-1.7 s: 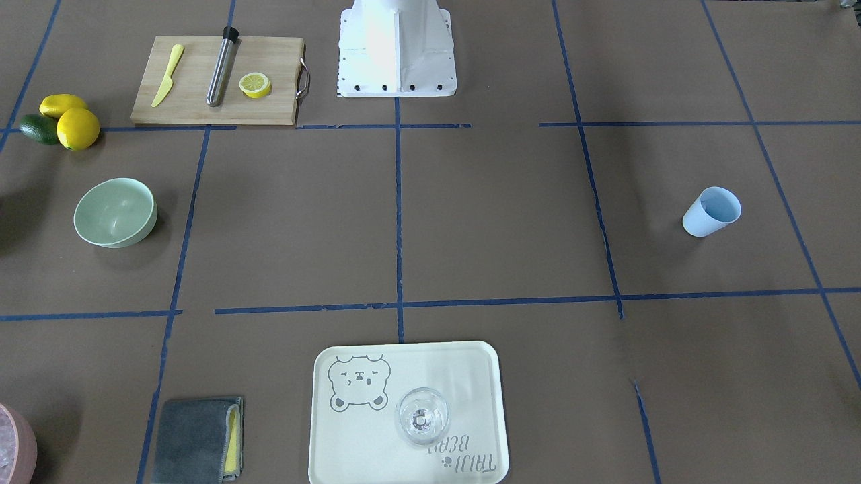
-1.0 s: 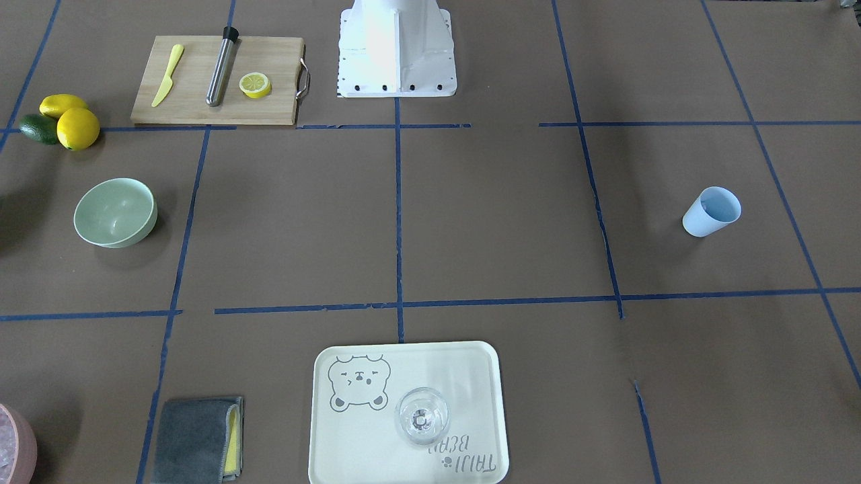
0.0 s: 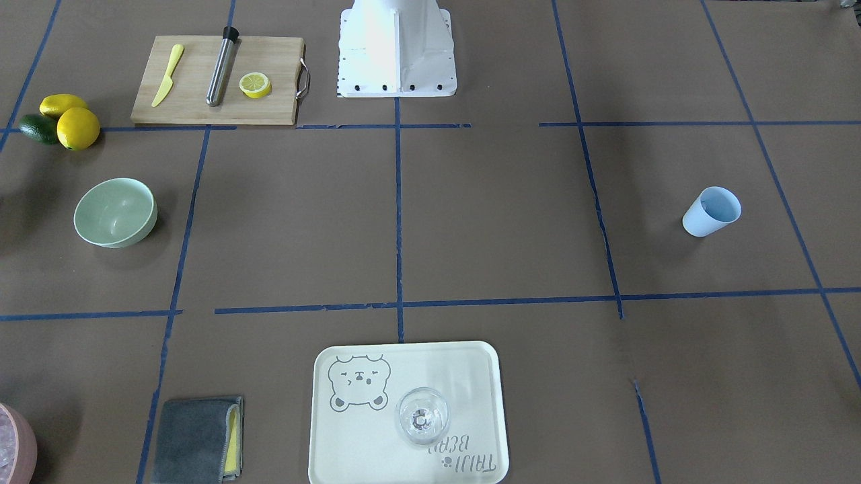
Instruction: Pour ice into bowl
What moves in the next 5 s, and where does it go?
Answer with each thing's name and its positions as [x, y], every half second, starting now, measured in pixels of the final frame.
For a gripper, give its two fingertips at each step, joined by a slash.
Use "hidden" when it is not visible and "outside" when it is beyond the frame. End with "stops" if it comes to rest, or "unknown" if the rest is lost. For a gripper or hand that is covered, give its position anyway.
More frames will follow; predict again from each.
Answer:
green bowl: [116, 212] [116, 212] [116, 212] [125, 217] [138, 224] [286, 225] [401, 215] [458, 206] [479, 209] stops
robot's right gripper: outside [52, 217]/outside [90, 226]/[44, 251] [95, 240]/[81, 247] [116, 247]/[114, 248] [248, 250]/[246, 251] [386, 221]/[383, 222] [444, 217]/[442, 217] [458, 226]/[431, 230] [377, 252]/[322, 266] [194, 295]/[128, 322]

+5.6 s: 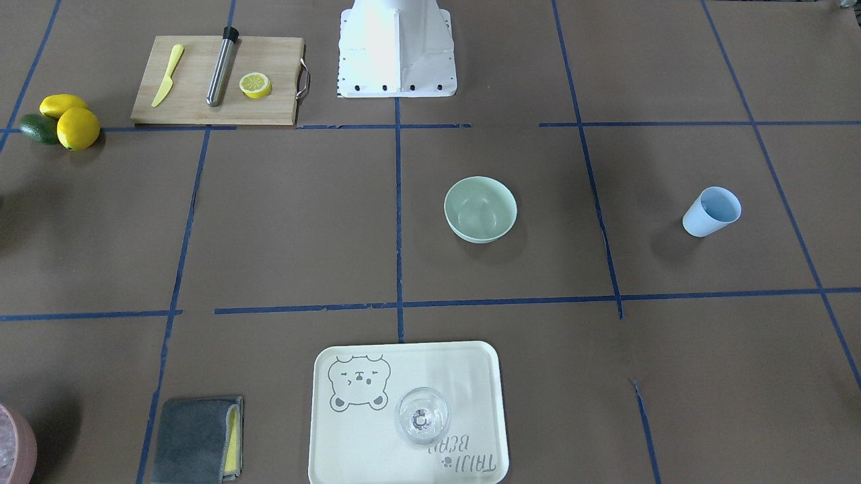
light blue cup: [712, 212] [712, 212] [712, 212] [712, 212] [712, 212] [712, 212] [713, 213] [716, 213] [715, 215] [710, 217] [683, 216]
robot's left gripper: outside [854, 226]/[794, 214] [797, 198]/[745, 196] [753, 186]/[708, 187] [747, 186]/[703, 189] [739, 195]/[695, 198] [726, 207]/[683, 210] [742, 214]/[699, 220] [729, 228]/[687, 234] [720, 235]/[689, 239] [709, 228]/[671, 230]

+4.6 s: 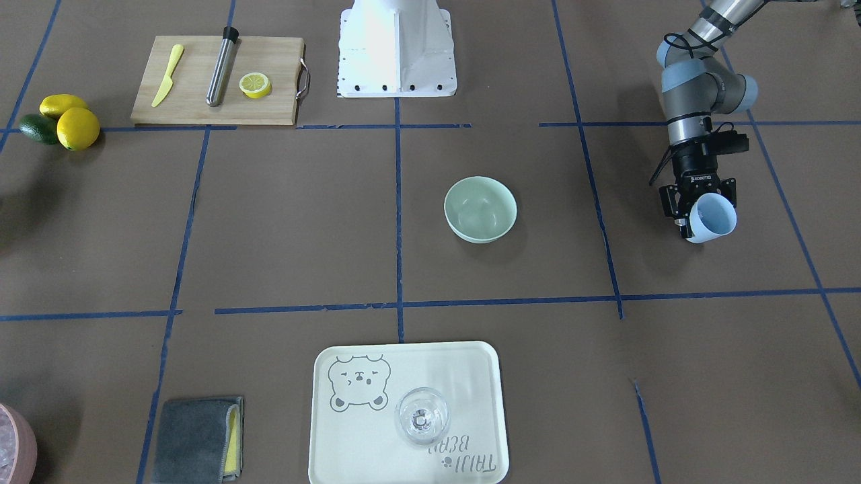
light blue cup: [709, 218] [675, 215] [641, 212] [607, 209] [579, 207] [550, 204] [537, 203] [536, 202] [536, 202] [533, 197] [530, 190]
clear ice cubes: hidden hidden hidden [609, 210] hidden hidden hidden hidden [479, 210] stops
robot's left gripper: [719, 234]/[688, 238] [703, 225]/[664, 228] [657, 227]/[616, 228] [606, 239]/[570, 241] [564, 226]/[536, 231] [553, 221]/[537, 227] [545, 218]/[540, 225] [542, 218]/[542, 225] [539, 218]/[545, 225] stops

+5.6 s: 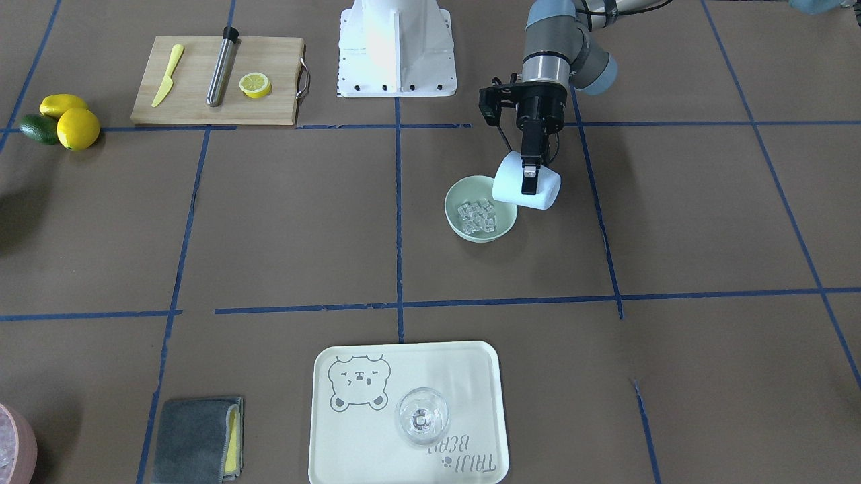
light blue cup: [526, 182] [541, 180] [556, 179] [579, 178] [667, 187] [700, 195] [706, 204] [713, 212] stops
robot's left gripper: [527, 194]/[525, 205] [518, 197]/[492, 194] [533, 197]/[495, 186] [612, 210]/[574, 202] [703, 212]/[669, 210] [746, 217]/[713, 218] [734, 228]/[702, 229] [726, 233]/[694, 234] [729, 231]/[691, 233] [736, 224]/[692, 225] [761, 214]/[712, 213]

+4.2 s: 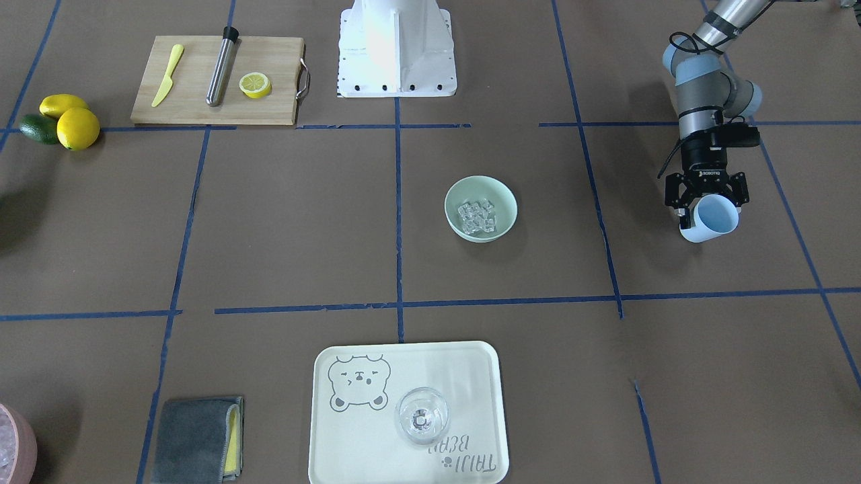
robot's left gripper: [732, 228]/[688, 230] [743, 219]/[697, 219] [779, 217]/[725, 214] outside/[799, 226] outside outside outside outside stops
robot's right gripper: outside outside outside outside outside [6, 234]/outside [185, 201]/[129, 238] [344, 163]/[295, 192] [443, 173]/[395, 189] [467, 211]/[426, 219] [458, 216]/[431, 221]

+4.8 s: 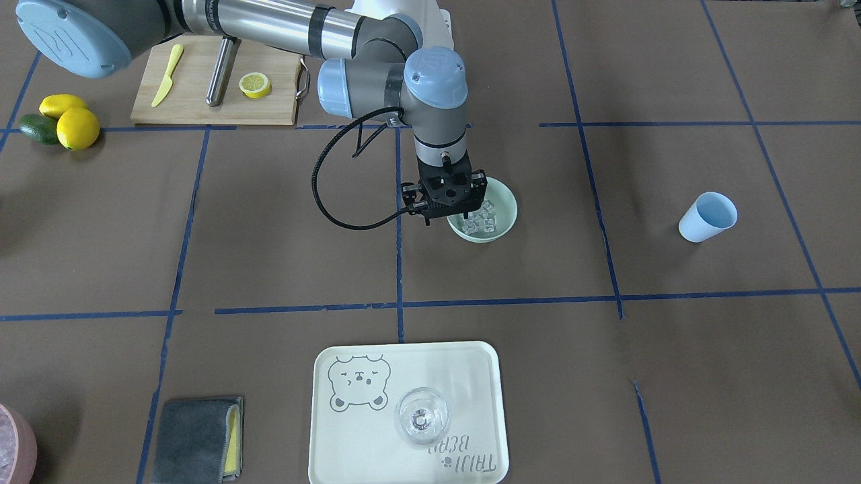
green bowl: [480, 210] [476, 212] [471, 215] [410, 220] [266, 228] [154, 229] [109, 221] stops
clear ice cubes: [476, 216] [473, 220] [469, 223] [411, 227] [275, 235] [168, 234] [122, 225] stops
robot's right gripper: [462, 216]/[426, 223] [451, 215]/[442, 216] [457, 216]/[455, 216] [379, 234]/[376, 235] [216, 255]/[214, 256] [95, 237]/[93, 238] [62, 237]/[60, 238] [70, 239]/[53, 247] [13, 241]/outside outside outside

